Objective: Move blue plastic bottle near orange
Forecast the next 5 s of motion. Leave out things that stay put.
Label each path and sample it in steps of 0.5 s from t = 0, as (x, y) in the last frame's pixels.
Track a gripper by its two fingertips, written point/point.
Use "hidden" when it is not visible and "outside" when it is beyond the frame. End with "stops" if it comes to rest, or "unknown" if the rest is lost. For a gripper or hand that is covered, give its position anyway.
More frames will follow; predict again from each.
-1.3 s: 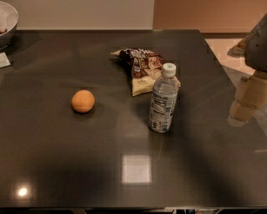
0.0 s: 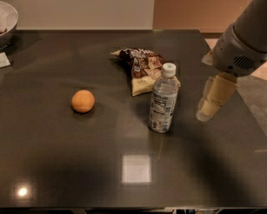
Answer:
clear plastic bottle with blue label: (163, 100) (163, 100) (163, 100) (163, 100) (163, 98) (155, 91) (142, 84) (129, 80) (118, 80) (114, 81) (110, 83)
robot gripper: (202, 118)/(204, 61) (188, 122)/(194, 66) (176, 123)/(182, 68) (166, 121)/(172, 73) (158, 107)/(162, 86) (149, 99)/(153, 79) (136, 92)/(140, 73) (122, 87)/(126, 69) (111, 87)/(116, 69) (108, 89)/(112, 70) (104, 90)/(108, 72)

